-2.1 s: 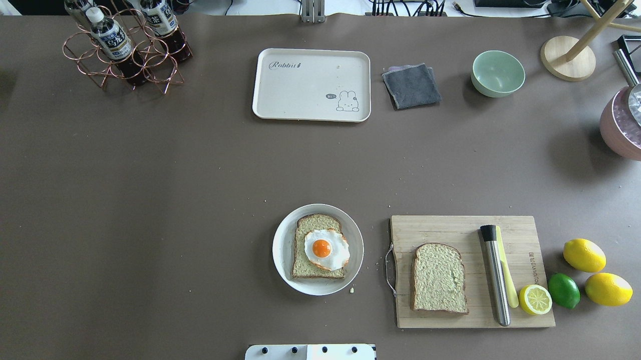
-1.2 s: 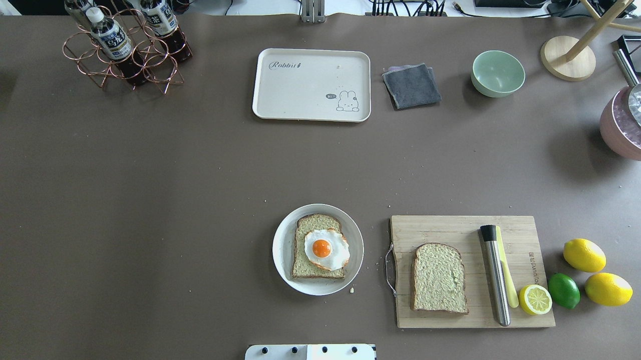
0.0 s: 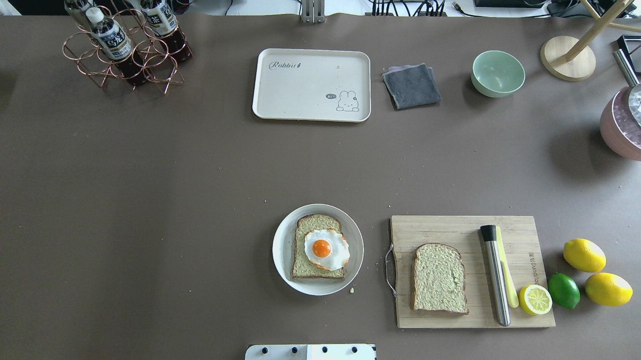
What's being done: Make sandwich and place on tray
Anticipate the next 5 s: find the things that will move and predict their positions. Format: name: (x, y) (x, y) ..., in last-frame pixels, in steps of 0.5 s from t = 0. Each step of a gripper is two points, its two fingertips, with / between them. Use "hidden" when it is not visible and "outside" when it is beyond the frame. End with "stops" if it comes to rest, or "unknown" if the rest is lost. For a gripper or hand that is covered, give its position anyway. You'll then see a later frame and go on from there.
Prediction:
plain bread slice: (440, 279) (440, 279) (440, 279) (440, 279) (440, 279) (441, 279) (432, 275) (407, 264) (371, 253) (335, 244) (315, 246)
robot's right gripper: outside (558, 206)/(596, 213) (500, 239)/(537, 245) (459, 268)/(496, 272) (443, 280)/(476, 283) (448, 282)/(466, 283) (451, 279)/(455, 280) (416, 264)/(419, 264) (357, 244)/(359, 244) (337, 242)/(339, 242) (334, 251)/(336, 251)

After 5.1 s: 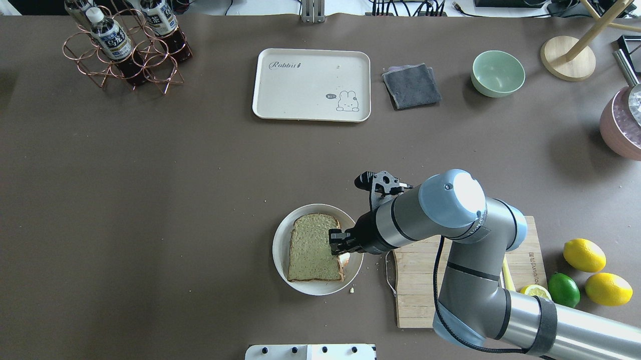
plain bread slice: (314, 248) (316, 248) (316, 248) (316, 248) (316, 248) (316, 248) (316, 248) (316, 248) (317, 246) (319, 239) (317, 176)
round white plate: (317, 249) (317, 249) (317, 249) (317, 249) (317, 249) (317, 249) (317, 249) (317, 249) (318, 247) (320, 240) (318, 177)
bread slice with egg: (319, 247) (319, 247) (319, 247) (319, 247) (319, 247) (319, 247) (319, 247) (319, 247) (319, 245) (321, 238) (319, 177)
fried egg: (327, 249) (327, 249) (327, 249) (327, 249) (327, 249) (327, 249) (327, 249) (327, 249) (327, 247) (329, 240) (327, 178)
robot's left gripper: outside outside outside (50, 173)/(86, 170) (181, 210)/(217, 206) (240, 240)/(271, 239) (260, 250)/(281, 248) (268, 249)/(281, 248) (272, 248)/(277, 248) (275, 232)/(276, 231) (274, 154)/(275, 154)
robot's right gripper: (334, 251)/(336, 251) (328, 250)/(346, 252) (350, 219)/(385, 225) (419, 174)/(453, 185) (524, 165)/(556, 170) (588, 166)/(620, 167) (624, 163)/outside (628, 164)/outside (629, 165)/outside (631, 167)/outside (637, 169)/outside

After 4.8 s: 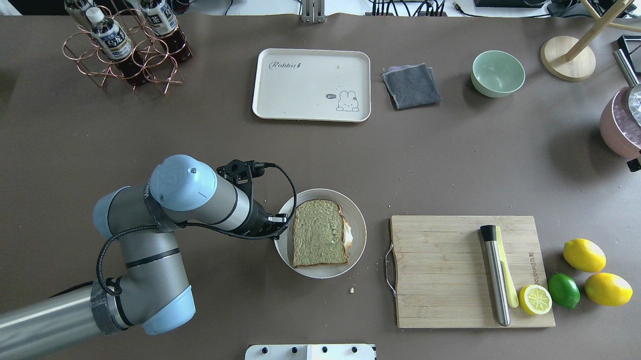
plain bread slice: (319, 233) (315, 126) (315, 101) (315, 89) (316, 86) stops
round white plate: (320, 233) (315, 128) (314, 103) (314, 91) (315, 87) stops
bread slice with egg: (322, 232) (316, 128) (315, 103) (315, 92) (316, 89) stops
fried egg: (330, 234) (324, 128) (322, 103) hidden hidden hidden hidden hidden hidden hidden hidden
robot's left gripper: (273, 195)/(274, 195) (272, 117)/(273, 117) (275, 88)/(275, 88) (274, 81)/(275, 81) (277, 84)/(278, 84) (267, 81)/(280, 79) (233, 84)/(246, 83) (127, 93)/(148, 95) outside/(13, 130) outside outside
robot's right gripper: (634, 168)/outside (639, 170)/outside outside outside outside (640, 173)/outside (637, 174)/outside (636, 176)/outside outside outside outside

